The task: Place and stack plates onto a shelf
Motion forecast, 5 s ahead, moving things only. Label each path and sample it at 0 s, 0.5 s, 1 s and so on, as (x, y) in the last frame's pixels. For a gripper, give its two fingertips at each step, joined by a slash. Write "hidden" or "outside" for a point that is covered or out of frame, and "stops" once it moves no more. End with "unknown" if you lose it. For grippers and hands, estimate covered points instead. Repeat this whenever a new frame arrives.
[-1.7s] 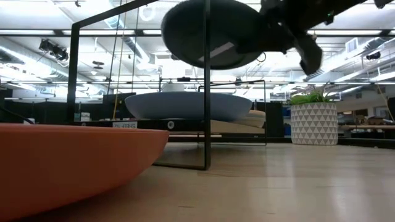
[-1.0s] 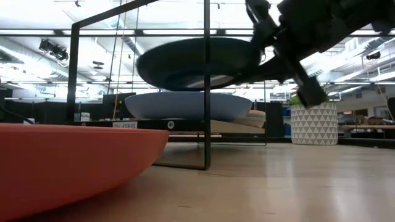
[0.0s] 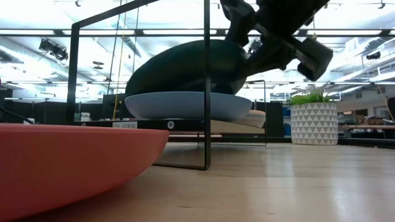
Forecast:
dark green plate: (187, 72) (188, 90) (188, 97) (188, 97) (188, 97) (188, 97) (189, 97) (189, 97) (189, 98) (188, 101) (188, 102)
pink plate: hidden hidden hidden hidden hidden hidden (95, 117) (139, 64) (173, 51) (183, 82) (182, 91)
robot's left gripper: outside outside (128, 40)/(125, 36) (105, 90)/(106, 89) (104, 122)/(106, 122) (92, 142)/(92, 143) (105, 117)/(105, 117) (139, 58)/(139, 58) (165, 64)/(165, 64) (181, 82)/(181, 81) (186, 51)/(185, 45)
robot's right gripper: (228, 79)/(214, 66) (256, 69)/(241, 62) (287, 70)/(274, 65) (299, 71)/(284, 64) (292, 66)/(278, 60) stops

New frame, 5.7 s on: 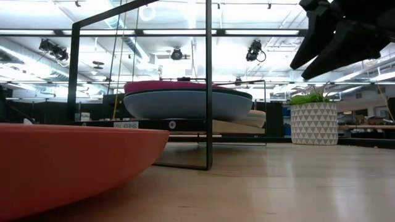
red plate: (46, 168) (46, 168) (46, 168) (45, 137) hidden hidden (205, 16) (197, 43) (188, 77) (188, 87) (188, 87)
robot's left gripper: outside outside outside outside outside outside outside (213, 6)/(213, 5) (203, 18)/(207, 3) outside outside
robot's right gripper: (303, 78)/(293, 69) (291, 77)/(285, 67) (283, 82)/(278, 73) (282, 82)/(277, 73) (285, 83)/(279, 74) (312, 84)/(305, 76) (322, 79)/(314, 71) (323, 81)/(316, 73) (325, 81)/(317, 73) (319, 76)/(312, 68) (302, 70)/(297, 61)

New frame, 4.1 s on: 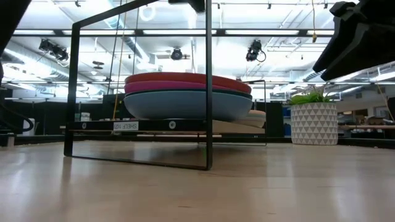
light orange plate: hidden hidden hidden hidden hidden (34, 0) (103, 29) (173, 58) (220, 80) (235, 89) (238, 116)
robot's left gripper: (198, 7)/outside outside outside outside outside outside outside (205, 45)/(205, 45) (202, 69)/(202, 69) (208, 84)/(207, 84) (211, 67)/(206, 66)
robot's right gripper: (324, 80)/(316, 72) (318, 75)/(311, 67) (294, 72)/(290, 62) (273, 75)/(269, 66) (272, 76)/(267, 67) (283, 79)/(277, 71) (311, 74)/(304, 67) (318, 66)/(310, 60) stops

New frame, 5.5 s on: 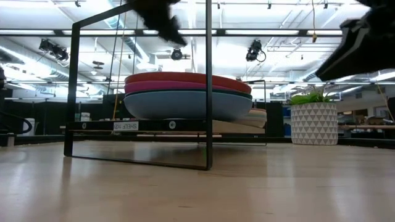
robot's left gripper: (187, 42)/(185, 40) (152, 51)/(151, 50) (130, 48)/(128, 45) (115, 57)/(113, 55) (109, 75)/(107, 73) (108, 78)/(106, 77) (110, 76)/(108, 74) stops
robot's right gripper: (320, 79)/(316, 75) (321, 62)/(318, 63) (300, 59)/(300, 60) (312, 54)/(311, 55) (315, 75)/(315, 75) (314, 73)/(313, 73) stops

